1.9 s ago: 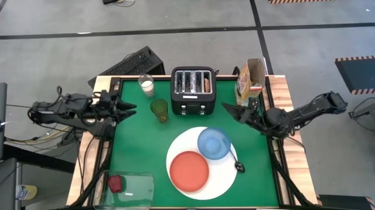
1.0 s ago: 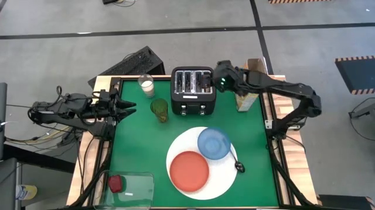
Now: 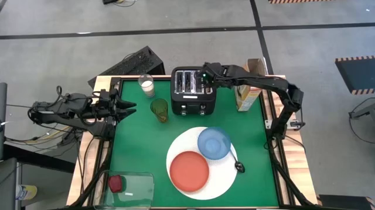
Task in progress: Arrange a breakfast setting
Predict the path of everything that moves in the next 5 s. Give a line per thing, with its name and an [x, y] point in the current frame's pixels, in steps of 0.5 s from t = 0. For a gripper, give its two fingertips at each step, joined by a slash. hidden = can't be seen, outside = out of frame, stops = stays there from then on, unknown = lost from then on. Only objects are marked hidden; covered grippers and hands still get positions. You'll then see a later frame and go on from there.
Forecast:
bagel: [207, 86] [207, 86] [207, 86] [207, 86] [207, 84] [206, 83] [208, 98] [210, 125] [208, 153] [200, 169] [193, 178]
robot's right gripper: [206, 82]/[212, 82] [203, 85]/[209, 84] [204, 85]/[208, 85] [204, 85]/[207, 85] [206, 80]/[209, 80] [207, 74]/[211, 74] [209, 89]/[212, 88] [216, 123]/[219, 121] [214, 153]/[217, 151] [203, 167]/[205, 165] [194, 178]/[196, 175]

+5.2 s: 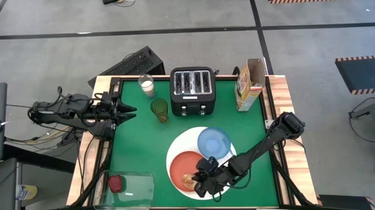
robot's left gripper: [137, 110]/[136, 114] [137, 110]/[137, 115] [137, 110]/[137, 115] [137, 110]/[137, 115] [137, 110]/[137, 115] [137, 109]/[137, 114] [137, 106]/[137, 110] [138, 110]/[138, 115] [142, 118]/[142, 122] [144, 121]/[144, 125] [144, 122]/[144, 126]
robot's right gripper: [193, 179]/[194, 176] [192, 177]/[193, 174] [193, 176]/[194, 173] [192, 177]/[195, 171] [191, 175]/[193, 168] [196, 151]/[198, 144] [207, 128]/[209, 120] [229, 108]/[232, 102] [242, 102]/[244, 96] [244, 102]/[246, 96] [244, 104]/[247, 99]

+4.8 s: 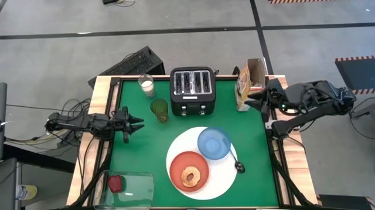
robot's right gripper: [245, 103]/[247, 97] [243, 112]/[245, 107] [244, 110]/[246, 106] [247, 108]/[251, 105] [254, 105]/[259, 104] [252, 103]/[259, 103] [245, 99]/[259, 99] [247, 102]/[260, 102] [245, 103]/[258, 102] [241, 103]/[253, 101] [237, 102]/[249, 101]

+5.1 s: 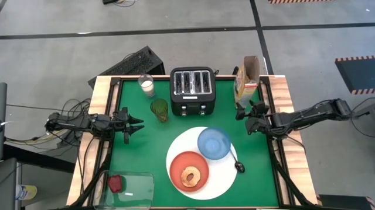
robot's right gripper: [237, 103]/[249, 101] [238, 104]/[250, 101] [237, 104]/[249, 100] [237, 103]/[250, 99] [239, 105]/[252, 103] [242, 101]/[255, 99] [239, 97]/[253, 96] [238, 92]/[251, 91] [240, 87]/[253, 87] [239, 86]/[247, 86] [240, 85]/[246, 84]

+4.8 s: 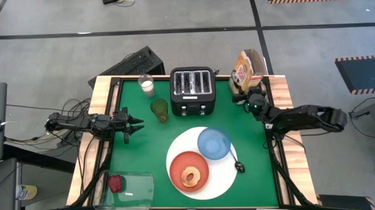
cereal box: [246, 76] [247, 75] [248, 75] [246, 78] [241, 87] [241, 101] [245, 110] [244, 114] [241, 116] stops
robot's right gripper: [238, 86]/[246, 85] [241, 85]/[248, 84] [242, 85]/[248, 83] [239, 88]/[244, 83] [242, 94]/[246, 87] [251, 105]/[251, 97] [255, 109]/[253, 103] [252, 111]/[248, 105] [249, 110]/[244, 106] stops

